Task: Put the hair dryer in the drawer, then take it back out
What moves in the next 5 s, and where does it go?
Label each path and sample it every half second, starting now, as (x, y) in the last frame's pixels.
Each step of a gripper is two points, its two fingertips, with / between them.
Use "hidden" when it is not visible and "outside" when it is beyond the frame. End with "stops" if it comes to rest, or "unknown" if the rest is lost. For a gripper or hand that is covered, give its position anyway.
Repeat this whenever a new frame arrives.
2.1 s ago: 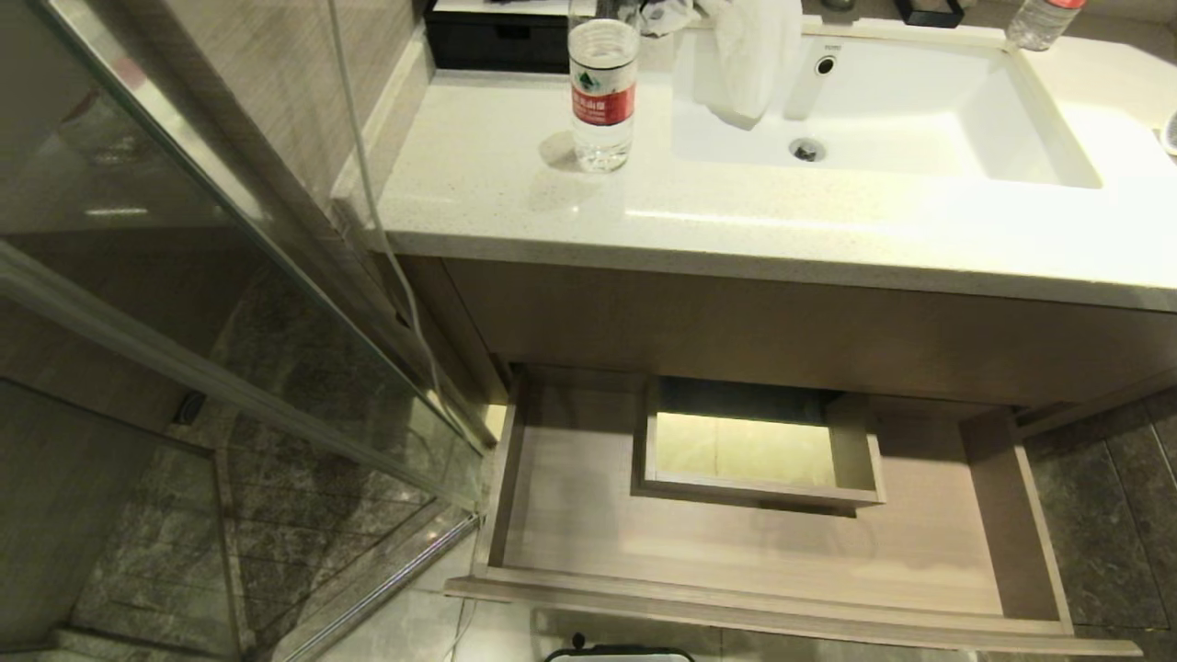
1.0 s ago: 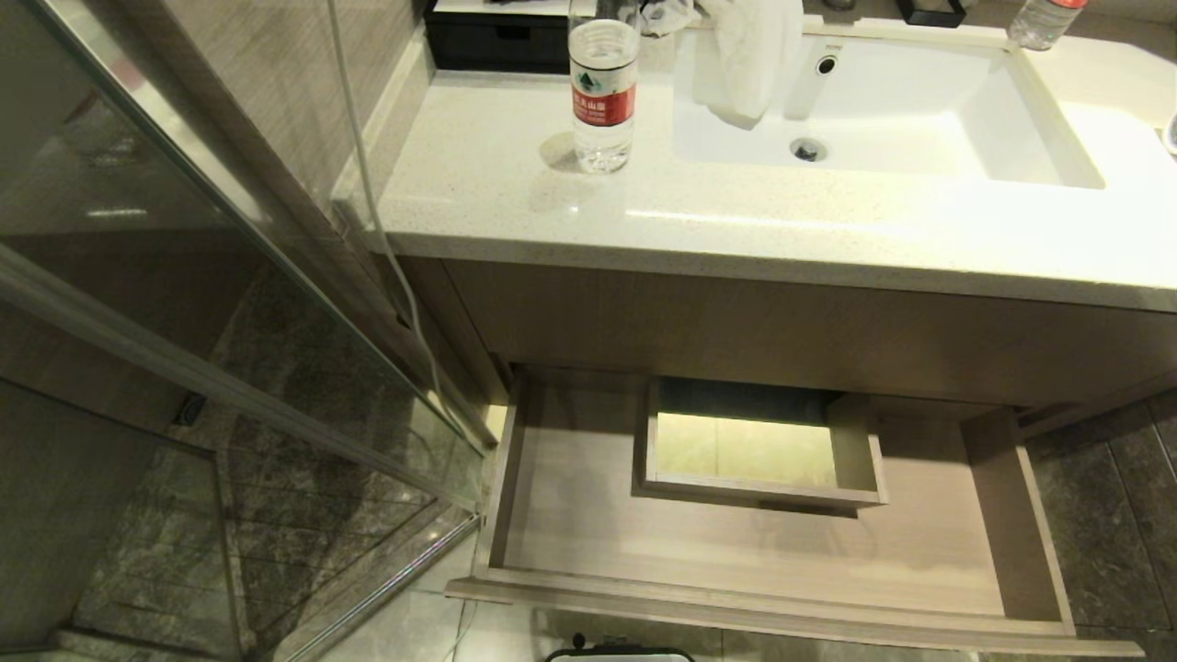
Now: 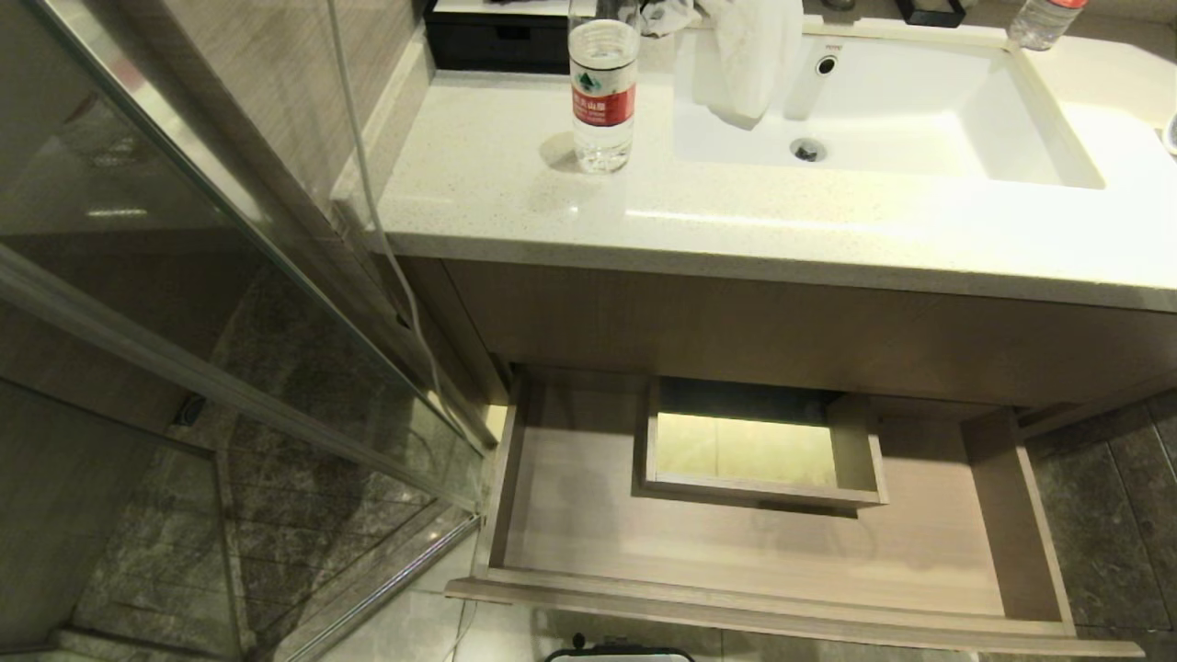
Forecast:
white hair dryer: (1171, 134) (1171, 134) (1169, 131) (1168, 129) hidden hidden (1173, 142) (1070, 94) (944, 66) (910, 59) (915, 66)

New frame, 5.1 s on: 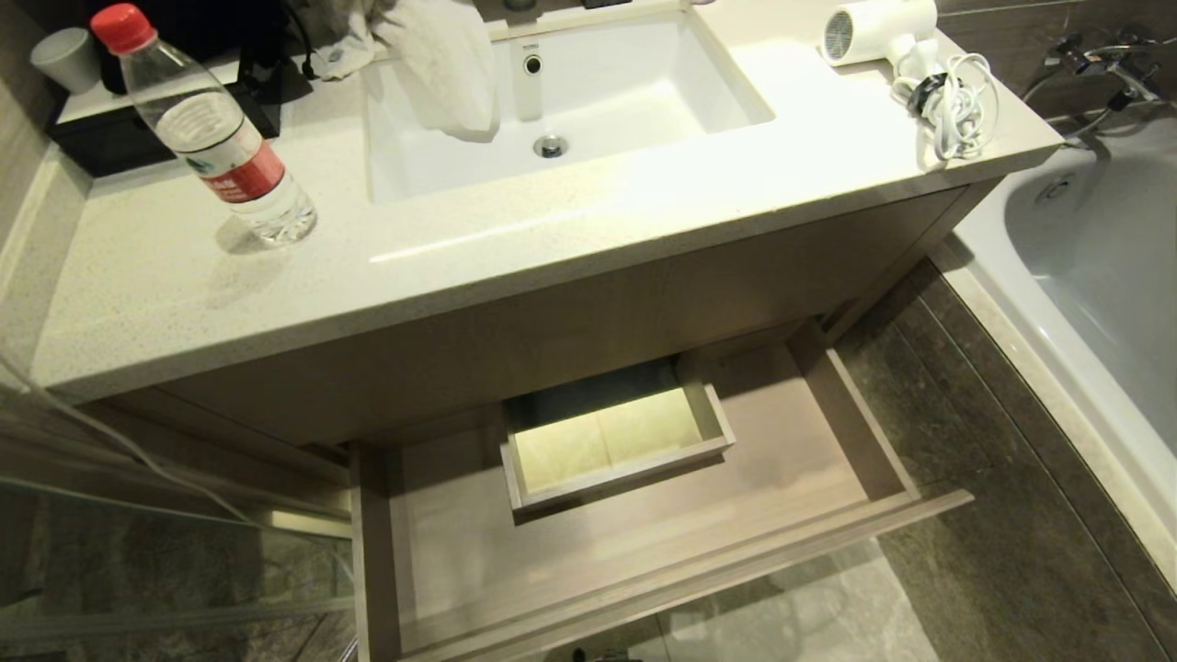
white hair dryer: (916, 68) (949, 100) (980, 141) (1016, 184) (1034, 206) (1034, 206) (1039, 213) (1056, 236) stops

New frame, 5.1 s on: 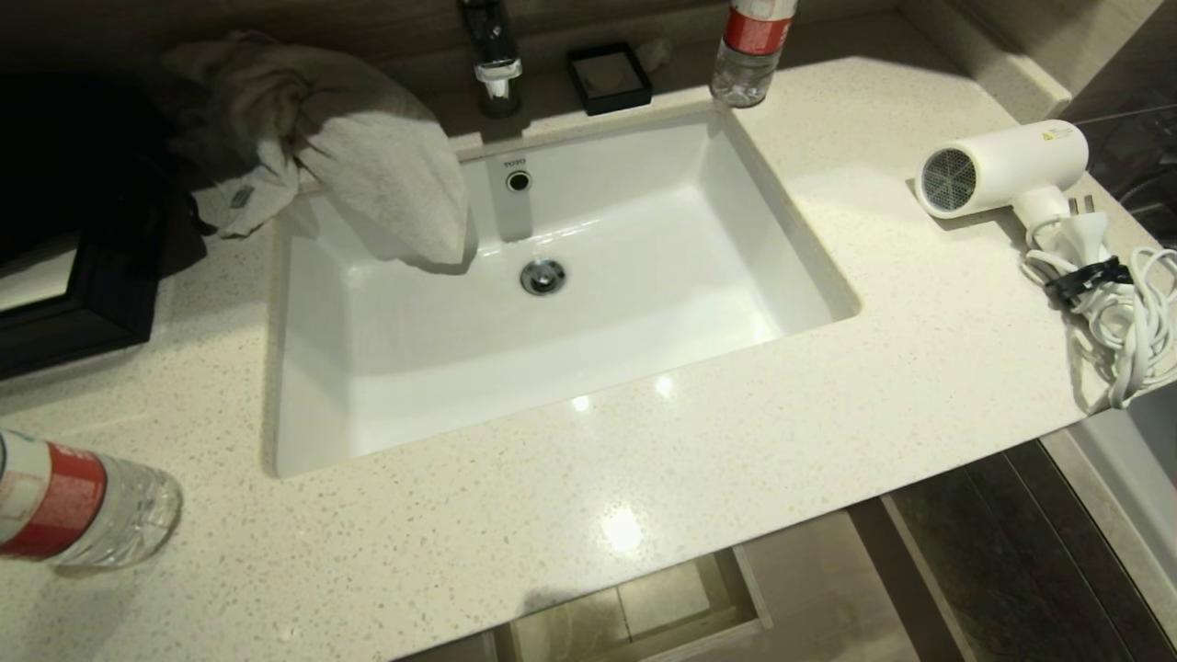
robot's right gripper: outside outside outside outside outside (1158, 201)/outside (1089, 195)/(1157, 183) (1080, 206)/(1154, 190) (1059, 218)/(1133, 202) (1043, 232)/(1115, 215) (1035, 247)/(1102, 218)

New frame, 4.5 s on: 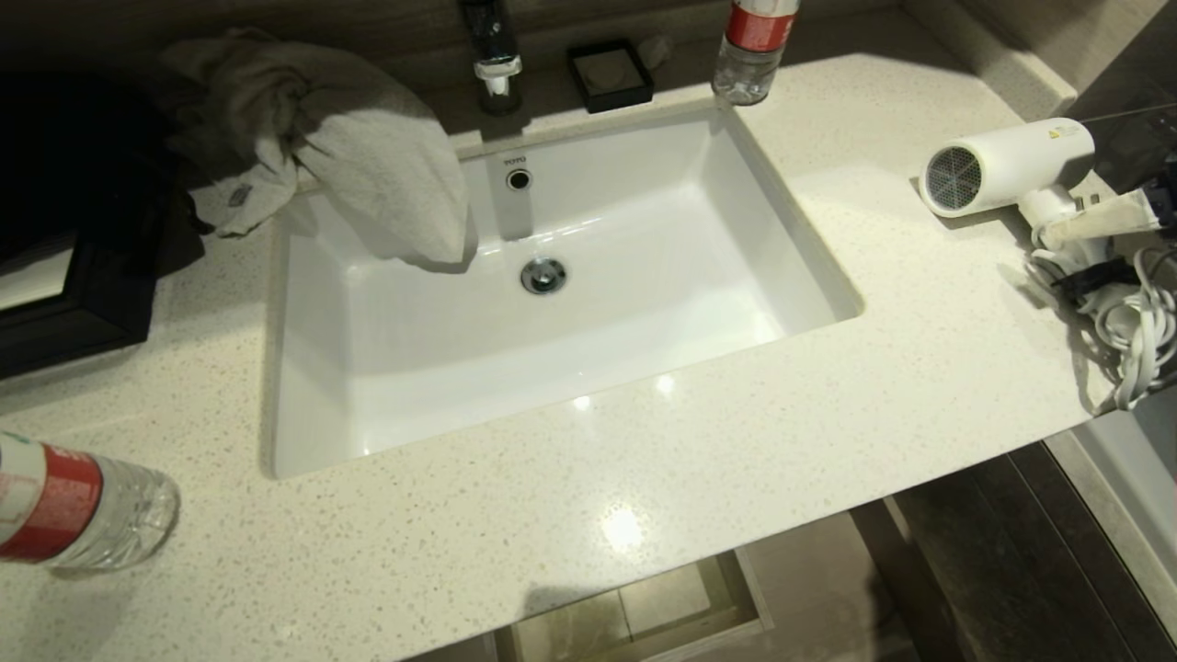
white hair dryer: (1056, 243) (1056, 243) (1056, 243) (1056, 243) (1056, 243) (1056, 243) (1057, 242) (1064, 238) (1075, 227) (1096, 209) (1125, 189)
robot's right gripper: (1042, 232)/(1114, 215) (1035, 248)/(1101, 218) (1019, 255)/(1087, 222) (1009, 262)/(1077, 228) (1004, 265)/(1072, 232) (1005, 267)/(1074, 233) (1017, 264)/(1060, 242) (1023, 261)/(1053, 246) (1038, 249)/(1067, 234) (1077, 233)/(1104, 218) (1116, 224)/(1145, 208)

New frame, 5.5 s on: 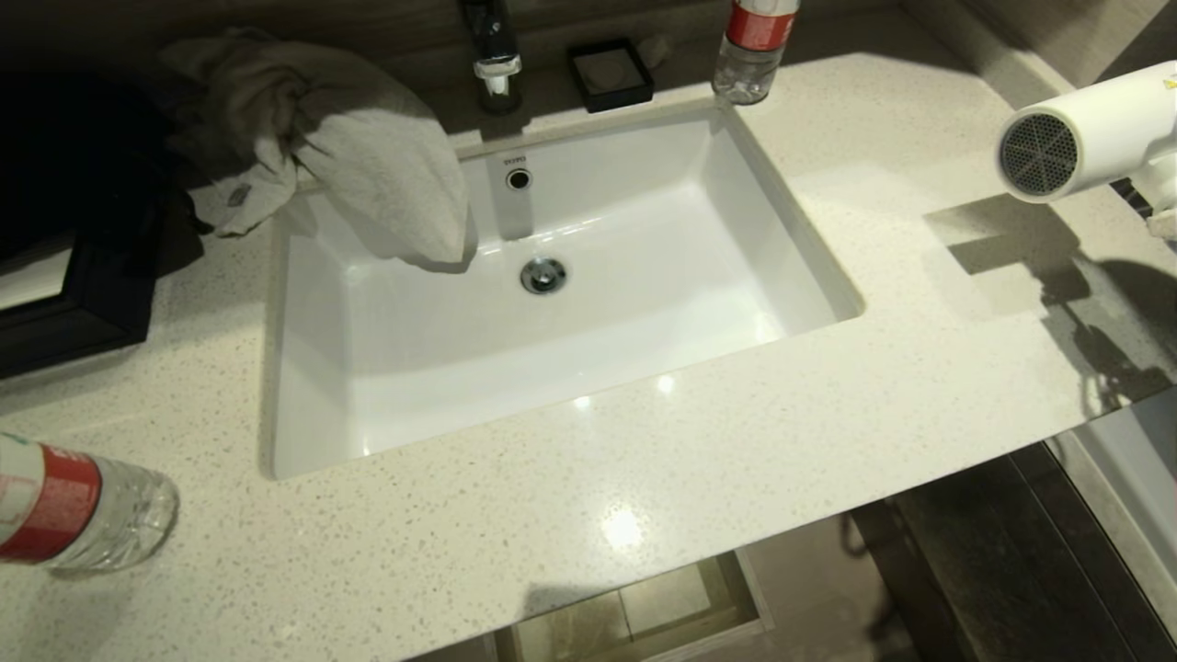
white hair dryer: (1144, 175) (1147, 178) (1150, 185) (1159, 226) (1160, 261) (1156, 300) (1142, 366) (1144, 380) stops
robot's right gripper: (1150, 225)/outside outside outside outside outside outside outside outside outside outside outside

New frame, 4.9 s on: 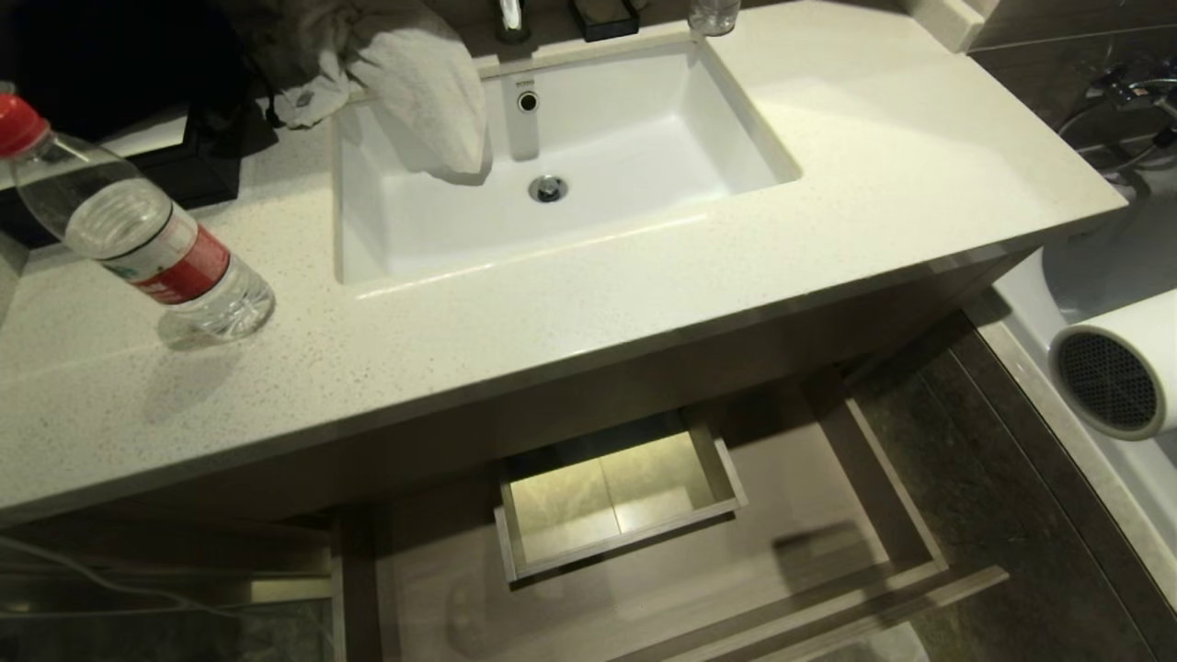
white hair dryer: (1149, 373) (1151, 377) (1150, 382) (1149, 386) (1149, 389) (1148, 394) (1147, 399) (1145, 403) (1144, 408) (1144, 415) (1144, 421)

